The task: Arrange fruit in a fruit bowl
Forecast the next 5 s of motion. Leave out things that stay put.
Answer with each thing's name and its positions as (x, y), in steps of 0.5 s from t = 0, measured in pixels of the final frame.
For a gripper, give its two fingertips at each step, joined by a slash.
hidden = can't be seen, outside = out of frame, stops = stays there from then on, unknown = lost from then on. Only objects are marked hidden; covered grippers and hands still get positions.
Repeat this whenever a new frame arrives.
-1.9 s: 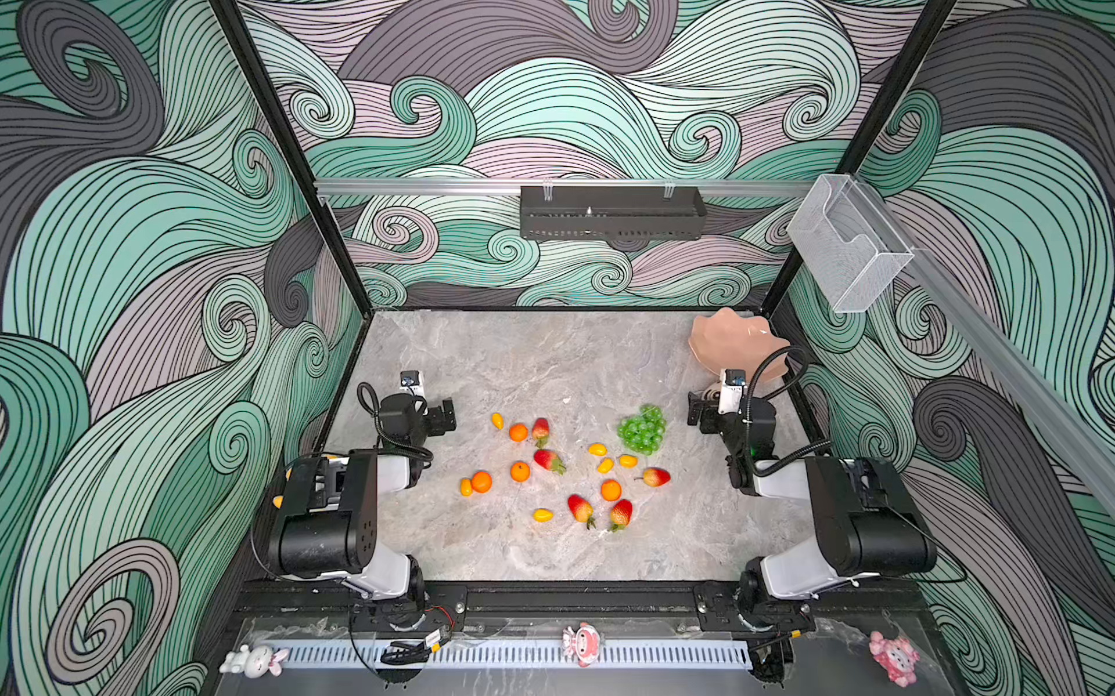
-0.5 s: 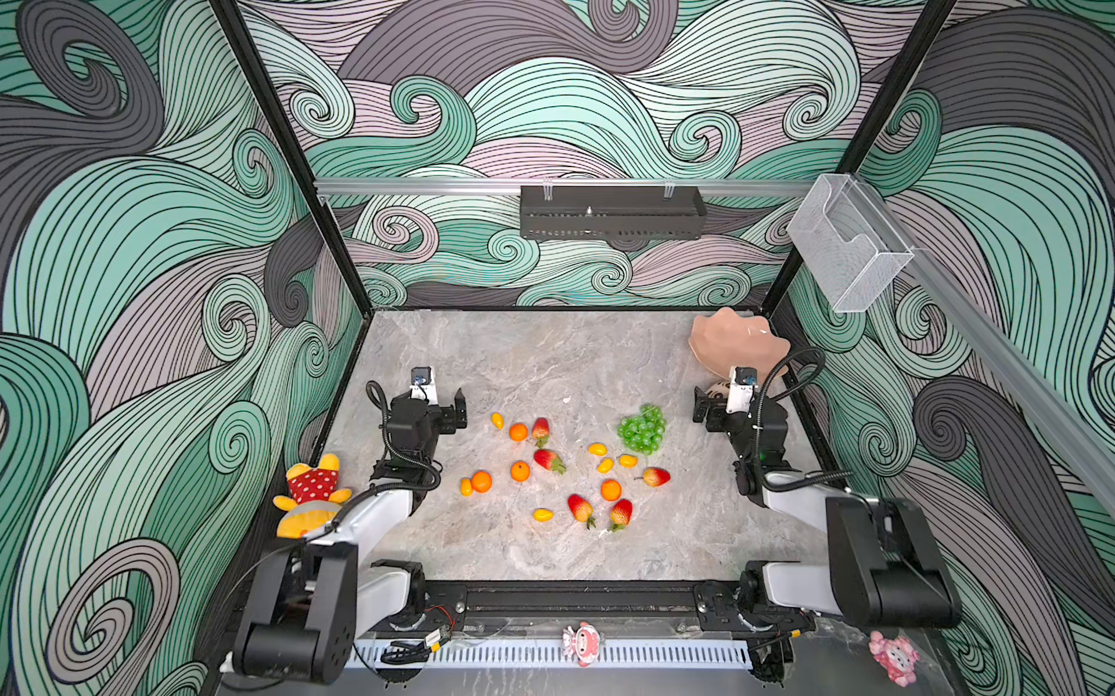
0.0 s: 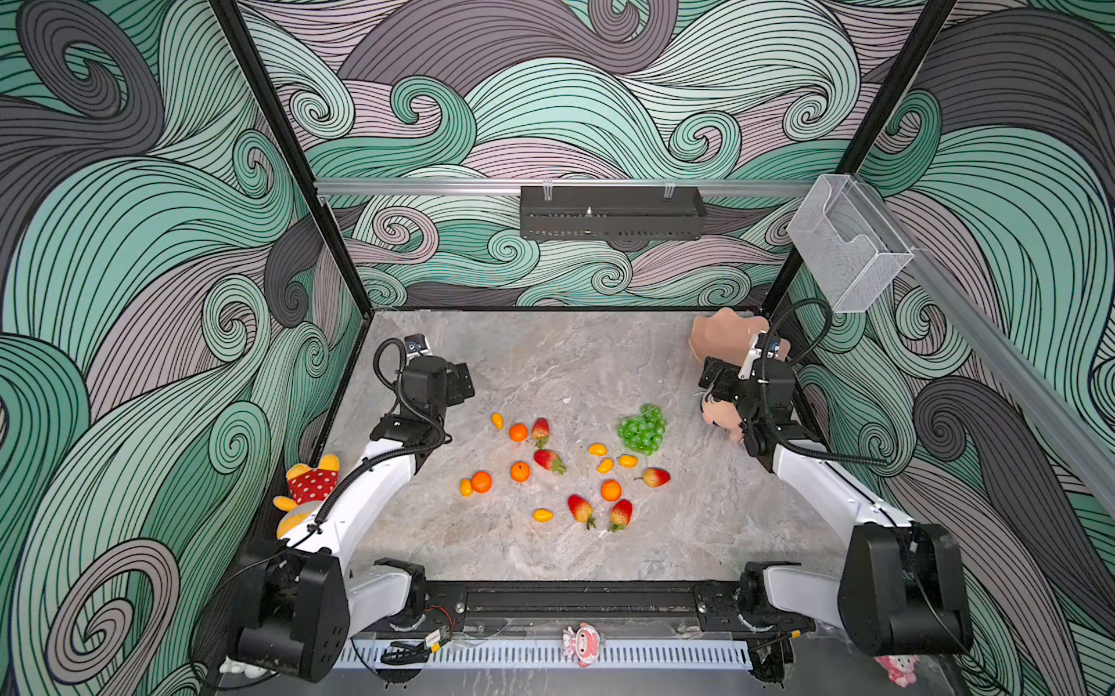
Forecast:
pink scalloped bowl: (737, 346) (737, 346) (737, 346) (741, 347) (746, 348) (750, 348) (754, 347) (751, 348) (686, 350) (618, 367) (603, 373)
robot's left gripper: (416, 379)/(460, 367) (384, 379)/(425, 356) (394, 371)/(435, 350) (417, 376)/(461, 358) (474, 397)/(512, 384) (475, 407)/(512, 394) (477, 407)/(514, 394) (473, 409)/(510, 394) (453, 427)/(491, 406) (437, 443)/(475, 420) (438, 455)/(476, 434)
robot's right gripper: (707, 359)/(749, 372) (675, 348)/(716, 356) (678, 350)/(713, 349) (677, 342)/(701, 338) (685, 345)/(705, 340) (700, 345)/(709, 343) (704, 344)/(704, 344) (697, 344)/(697, 344) (639, 354)/(639, 354) (580, 386)/(580, 386) (560, 402)/(567, 393)

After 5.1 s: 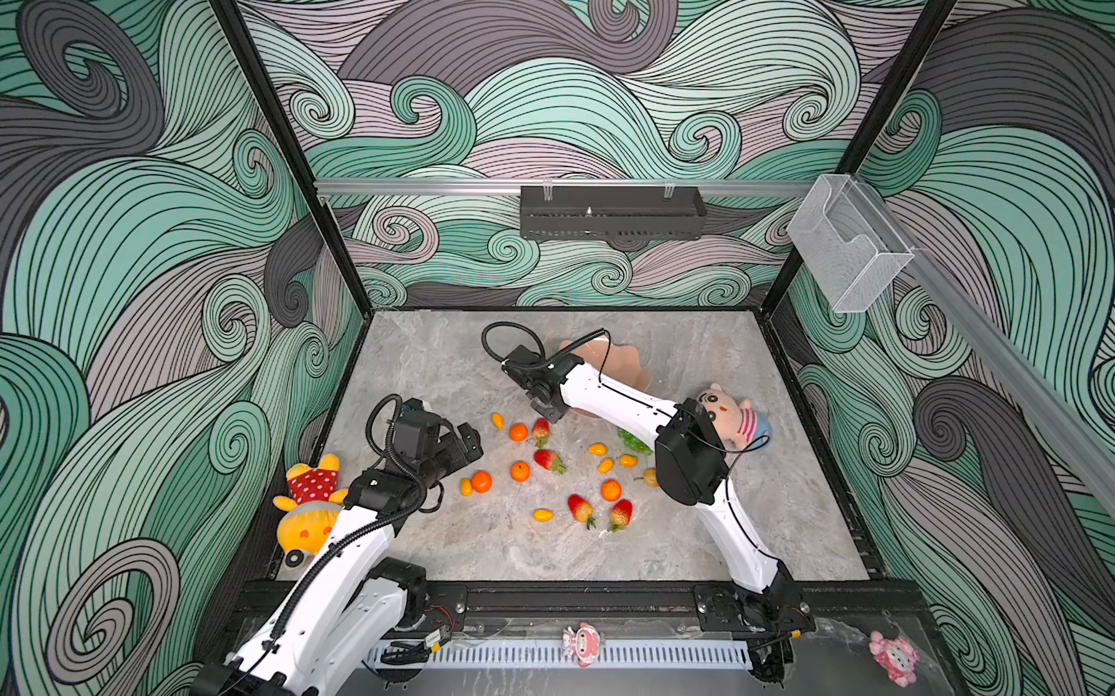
robot's left gripper: (439, 456)/(478, 435) (460, 440)/(499, 425) (517, 445)/(557, 443) (548, 443)/(589, 446) (553, 444)/(594, 447) (564, 446)/(604, 451) (544, 439)/(583, 440) (539, 431)/(574, 425) stops
robot's right gripper: (560, 402)/(568, 392) (585, 390)/(605, 379) (629, 438)/(664, 431) (626, 437)/(663, 430) (662, 431)/(699, 431) (673, 420)/(705, 423) (646, 421)/(666, 419) (638, 417)/(656, 416) (637, 418)/(650, 417) stops

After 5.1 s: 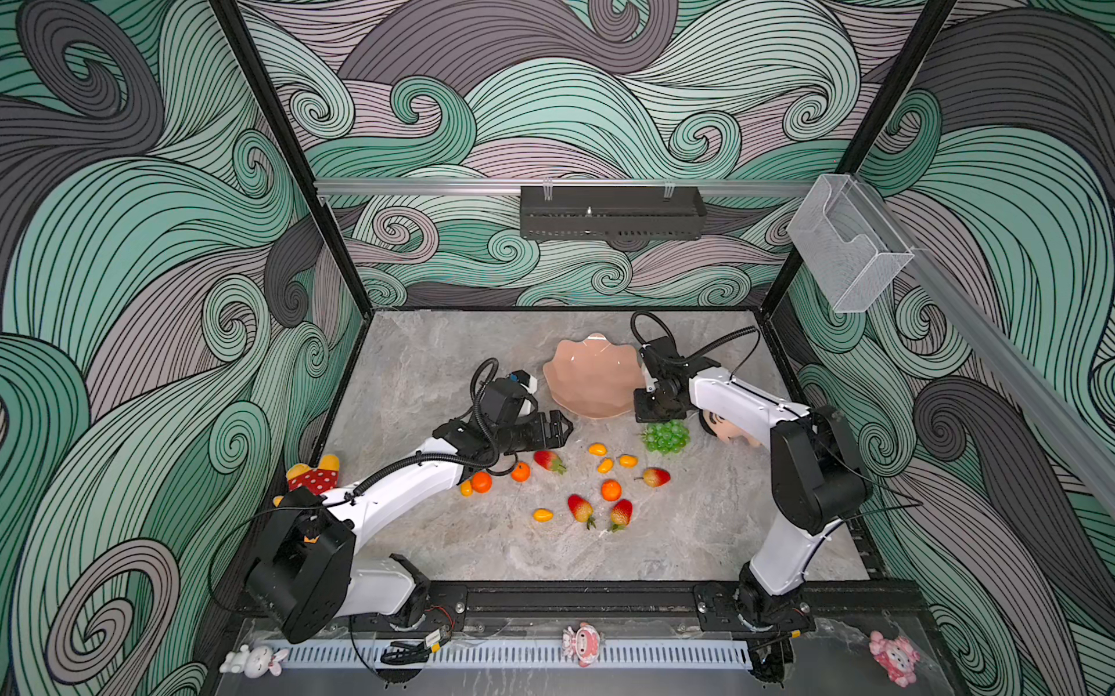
green grape bunch: (664, 430) (662, 428) (657, 416) (657, 391) (632, 380) (607, 371) (594, 379) (609, 384) stops
robot's left gripper: (537, 432)/(572, 427) (544, 428)/(580, 424) (575, 414)/(610, 412) (587, 395)/(622, 396) (556, 380)/(591, 379) (541, 394)/(577, 392) (542, 402)/(577, 400) (545, 409)/(580, 405) (552, 414)/(589, 413) (531, 417)/(570, 416) (526, 457)/(564, 459)
robot's right gripper: (646, 416)/(646, 416) (656, 409)/(656, 409) (670, 396)/(670, 396) (676, 359)/(676, 359) (647, 336)/(647, 336) (606, 343)/(606, 343) (603, 350)/(603, 350) (627, 358)/(627, 358) (626, 363)/(639, 363) (629, 375)/(655, 373) (629, 441)/(652, 437)

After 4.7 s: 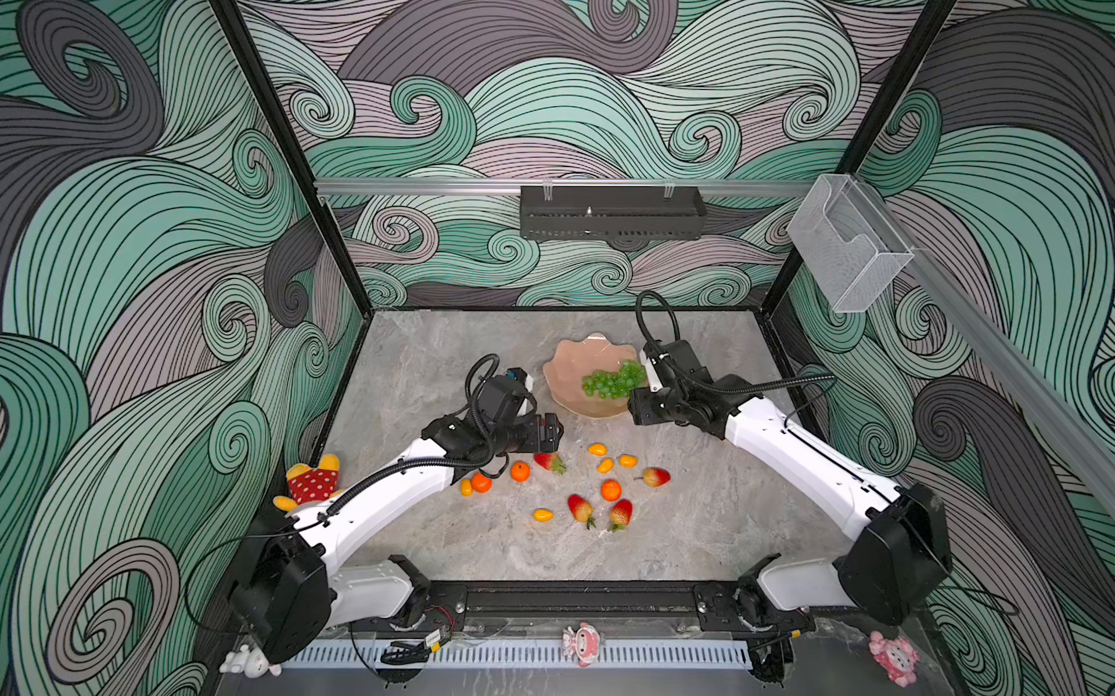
red strawberry: (580, 510) (580, 510) (580, 510) (580, 510) (578, 509) (574, 508) (582, 491) (593, 468) (601, 443) (605, 417) (597, 397)
robot's left gripper: (524, 431)/(563, 430) (521, 472)/(559, 473) (505, 489)/(545, 488) (508, 486)/(546, 482) (505, 488)/(543, 484) (501, 490)/(540, 485) (498, 475)/(539, 474) (495, 458)/(540, 456) (502, 436)/(547, 435) (504, 411)/(548, 408) (509, 395)/(552, 390)
robot's right gripper: (629, 406)/(655, 402) (622, 467)/(642, 461) (587, 519)/(603, 509) (582, 526)/(596, 516) (586, 524)/(593, 520) (591, 523)/(591, 523) (598, 505)/(598, 505) (612, 478)/(612, 478) (615, 457)/(615, 457) (622, 436)/(622, 436) (605, 400)/(605, 400)

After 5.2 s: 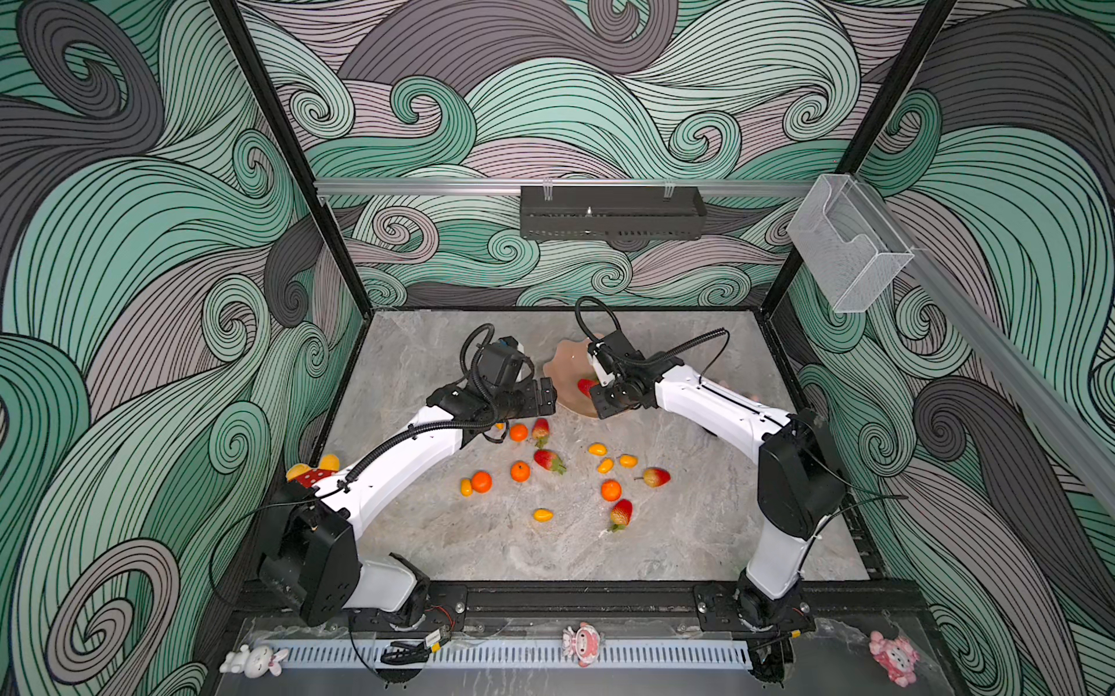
robot's left gripper: (514, 399)/(556, 394) (525, 405)/(565, 401) (519, 414)/(559, 409) (511, 426)/(552, 421) (517, 449)/(556, 448) (536, 479)/(573, 483) (543, 485)/(580, 489) (535, 492)/(571, 495) (532, 493)/(568, 494) (535, 496)/(571, 497) (540, 499)/(574, 501)
robot's right gripper: (605, 401)/(605, 401) (610, 411)/(610, 411) (608, 412)/(611, 411) (611, 406)/(624, 401) (640, 437)/(656, 433) (645, 491)/(662, 487) (632, 516)/(654, 517) (613, 517)/(637, 520) (609, 521)/(632, 523) (614, 526)/(630, 527) (619, 527)/(627, 527)

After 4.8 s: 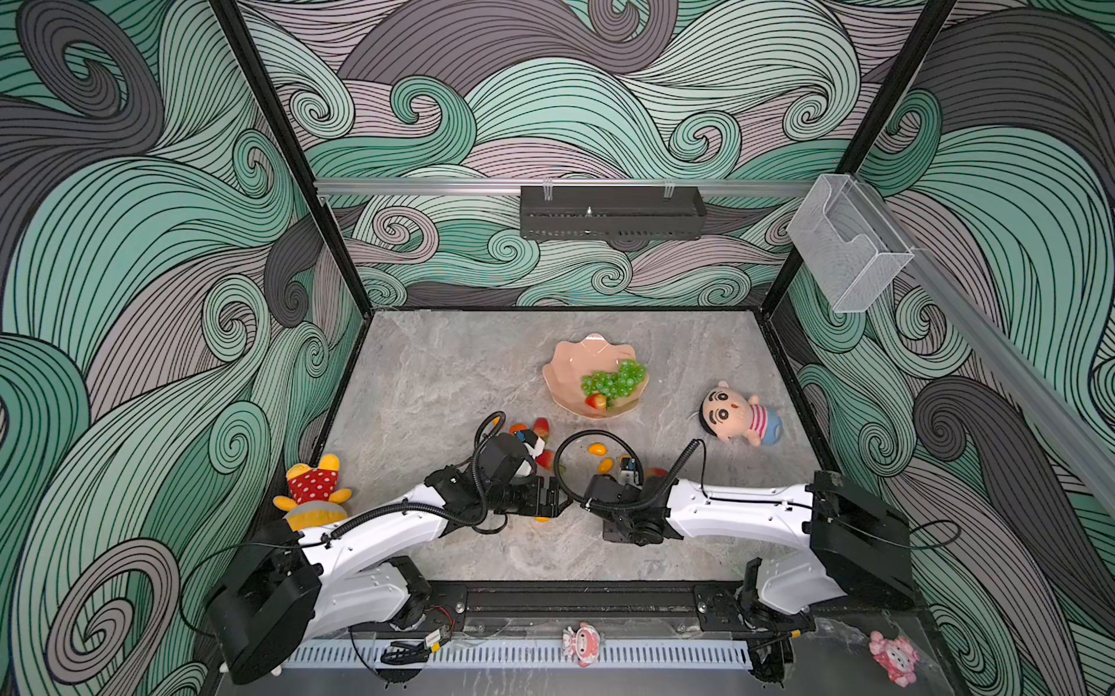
red strawberry: hidden hidden hidden (629, 466) (621, 429) (609, 414) (602, 409) stops
robot's left gripper: (537, 498)/(572, 500) (547, 496)/(580, 498) (551, 488)/(584, 491) (546, 455)/(584, 461) (544, 411)/(585, 416) (539, 404)/(578, 405) (542, 407)/(580, 408) (547, 410)/(584, 411) (543, 427)/(581, 429) (566, 447)/(603, 455) (557, 482)/(595, 490)
robot's right gripper: (616, 526)/(627, 527) (624, 525)/(625, 525) (623, 519)/(623, 519) (631, 489)/(631, 489) (628, 440)/(628, 440) (617, 421)/(617, 421) (615, 413)/(616, 413) (617, 412)/(630, 410) (643, 423)/(659, 421) (664, 446)/(680, 447) (648, 474)/(664, 468)

